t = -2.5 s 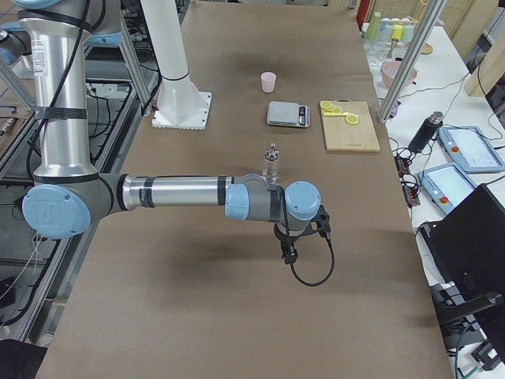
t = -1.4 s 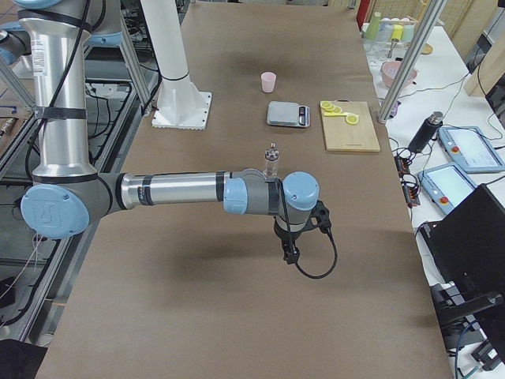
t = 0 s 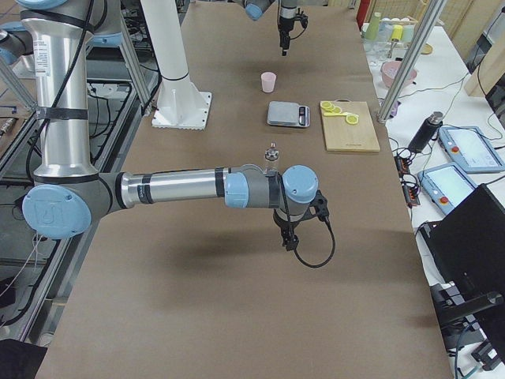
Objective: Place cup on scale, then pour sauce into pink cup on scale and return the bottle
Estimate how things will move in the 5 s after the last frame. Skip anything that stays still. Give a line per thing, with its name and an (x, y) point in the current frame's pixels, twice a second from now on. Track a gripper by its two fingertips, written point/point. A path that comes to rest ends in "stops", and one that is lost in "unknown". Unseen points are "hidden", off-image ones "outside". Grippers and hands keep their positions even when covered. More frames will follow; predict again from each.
pink cup: (268, 82) (268, 82) (268, 82) (268, 82) (270, 83) (278, 87) (284, 95) (288, 101) stops
robot's left gripper: (280, 50)/(282, 58) (271, 63)/(272, 71) (266, 69)/(267, 77) (265, 76)/(265, 78) (267, 77)/(267, 78) (275, 81)/(275, 81) (282, 90)/(282, 91) (284, 98)/(284, 98) (283, 93)/(287, 100) (286, 74)/(291, 82) (288, 56)/(293, 62)
robot's right gripper: (277, 218)/(286, 244) (276, 210)/(285, 235) (274, 210)/(284, 234) (273, 209)/(283, 233) (273, 197)/(282, 221) (271, 180)/(283, 200) (264, 172)/(278, 190) (259, 167)/(274, 184) (258, 170)/(273, 186) (261, 161)/(277, 176) (259, 163)/(277, 176)

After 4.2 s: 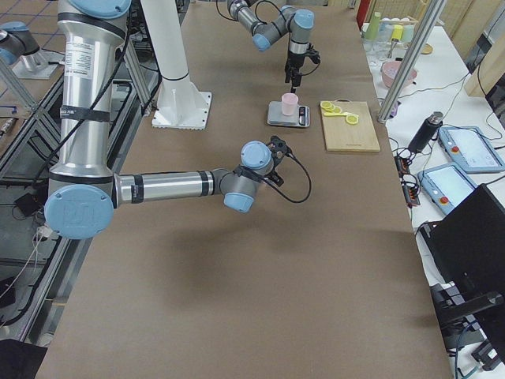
clear glass sauce bottle: (271, 165) (271, 165) (271, 165) (271, 165) (271, 165) (271, 165) (271, 165) (272, 165) (273, 164) (278, 151) (278, 137)
robot's left gripper: (285, 87)/(290, 95) (287, 63)/(292, 70) (289, 54)/(294, 60) (290, 50)/(296, 57) (291, 50)/(296, 56) (290, 50)/(296, 56) (291, 50)/(296, 56) (290, 50)/(296, 56) (290, 49)/(296, 56) (289, 48)/(295, 55) (296, 39)/(301, 45)
robot's right gripper: (260, 165)/(276, 181) (260, 161)/(277, 174) (262, 165)/(279, 177) (263, 161)/(279, 174) (263, 159)/(280, 171) (265, 160)/(281, 171) (266, 162)/(282, 174) (268, 160)/(282, 170) (270, 162)/(281, 170) (275, 147)/(286, 156) (280, 127)/(290, 136)

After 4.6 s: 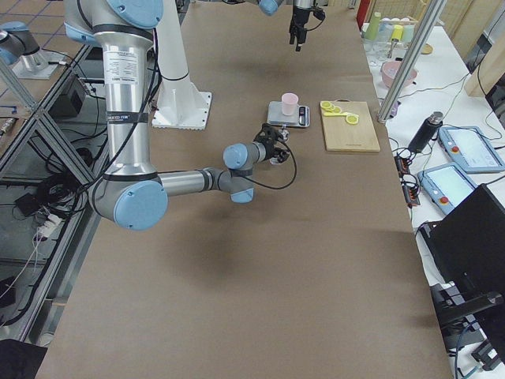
clear glass sauce bottle: (279, 147) (277, 134) (275, 121) (275, 111) (279, 110) (282, 110) (284, 111) (286, 111) (289, 109) stops
robot's left gripper: (290, 47)/(296, 54) (298, 34)/(302, 41) (302, 23)/(305, 30) (302, 18)/(303, 25) (302, 17)/(303, 24) (303, 13)/(303, 20) stops
robot's right gripper: (277, 142)/(288, 151) (279, 123)/(289, 130) (276, 113)/(284, 118) (272, 115)/(281, 117) (276, 113)/(285, 116) (282, 115)/(291, 116) (283, 117)/(293, 116) (284, 115)/(296, 112) (286, 114)/(299, 110) (288, 115)/(301, 110) (290, 114)/(303, 109)

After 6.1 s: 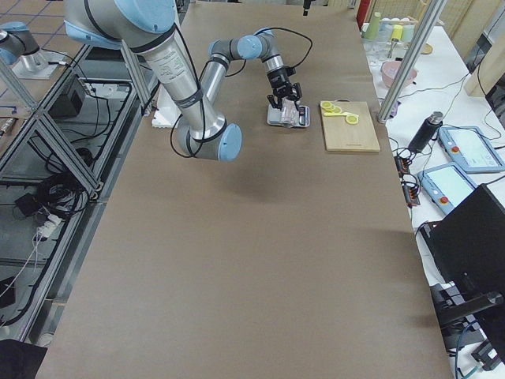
clear glass sauce bottle: (288, 111) (292, 126) (297, 141) (306, 169) (306, 182) (303, 189) (299, 195) (295, 200) (291, 203) (288, 205) (284, 207)
robot's right gripper: (285, 118)/(298, 113) (285, 123)/(297, 123) (293, 137)/(305, 143) (304, 166)/(317, 174) (304, 179)/(317, 188) (299, 183)/(312, 193) (293, 191)/(306, 200) (290, 196)/(302, 206) (287, 198)/(300, 208) (280, 195)/(298, 209) (267, 204)/(285, 218)

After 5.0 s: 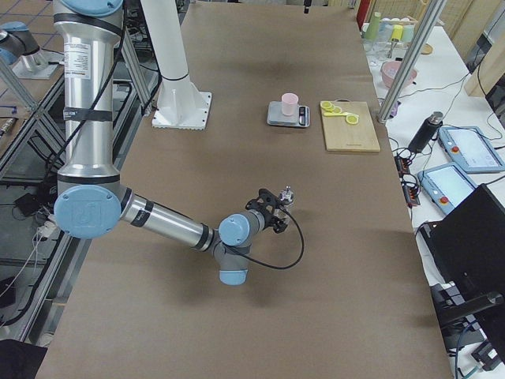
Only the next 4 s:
robot's left gripper: (303, 9)/(303, 17) (303, 9)/(303, 16) (302, 8)/(303, 16) (303, 8)/(303, 16) (304, 4)/(302, 12) outside outside outside outside
robot's right gripper: (265, 205)/(284, 220) (259, 224)/(276, 242) (279, 247)/(292, 271) (306, 246)/(312, 273) (311, 248)/(316, 275) (303, 251)/(311, 278) (286, 251)/(293, 279) (282, 249)/(288, 277) (280, 250)/(286, 278)

